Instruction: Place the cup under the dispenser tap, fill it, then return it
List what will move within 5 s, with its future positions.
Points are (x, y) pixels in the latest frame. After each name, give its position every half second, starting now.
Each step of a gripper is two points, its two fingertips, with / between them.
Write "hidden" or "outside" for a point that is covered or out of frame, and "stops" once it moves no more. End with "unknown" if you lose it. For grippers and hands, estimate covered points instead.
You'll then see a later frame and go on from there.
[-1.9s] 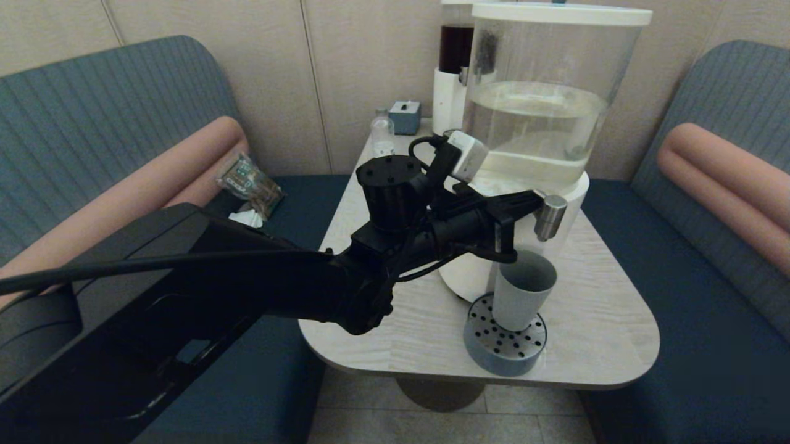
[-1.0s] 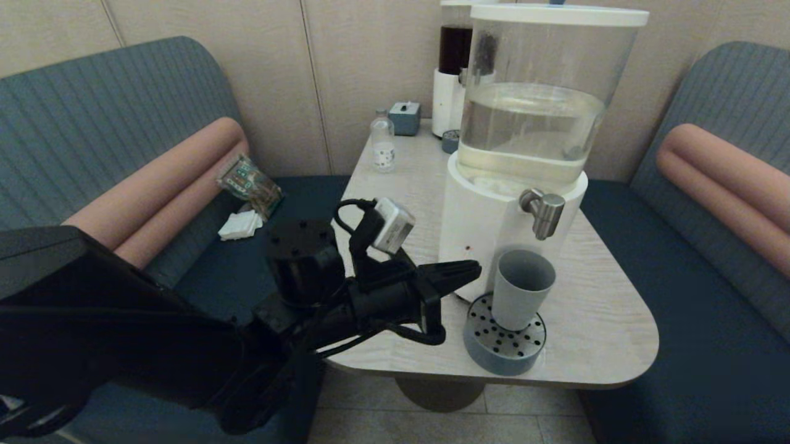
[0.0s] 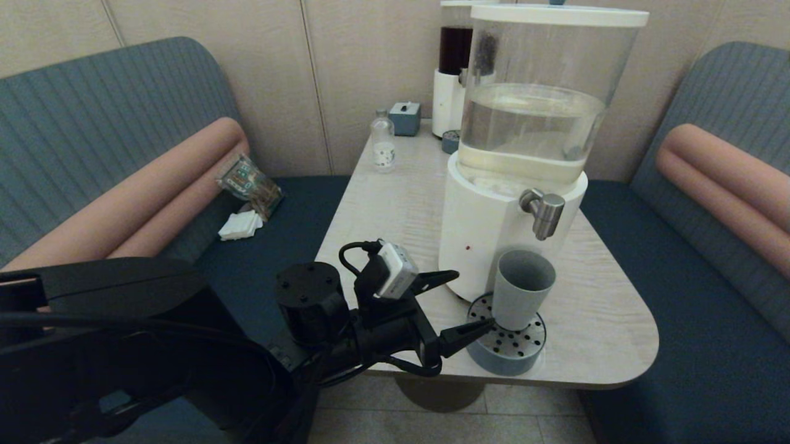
grey plastic cup: (522, 290) (522, 290) (522, 290) (522, 290) (522, 290) (520, 287) (514, 284) (508, 281) (491, 277) (415, 245) (362, 225)
black robot gripper: (459, 274)/(495, 322) (474, 273)/(514, 325) (486, 273)/(528, 326) (495, 272)/(537, 324) (504, 270)/(545, 322) (513, 267)/(554, 318) (510, 265)/(548, 309) (504, 263)/(538, 299) (488, 262)/(521, 293) (413, 232)/(444, 256) (360, 212)/(389, 231)

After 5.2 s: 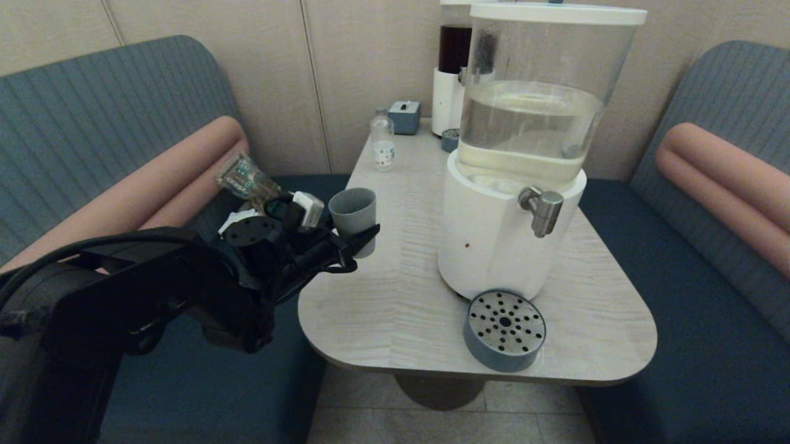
grey plastic cup: (354, 222) (360, 235) (364, 243) stops
black robot gripper: (352, 210)/(380, 227) (357, 224)/(384, 240) (355, 231)/(387, 250) (350, 235)/(388, 256) (343, 249)/(380, 272) (328, 269)/(364, 296) (289, 267)/(301, 275) (121, 233)/(133, 241) outside outside outside

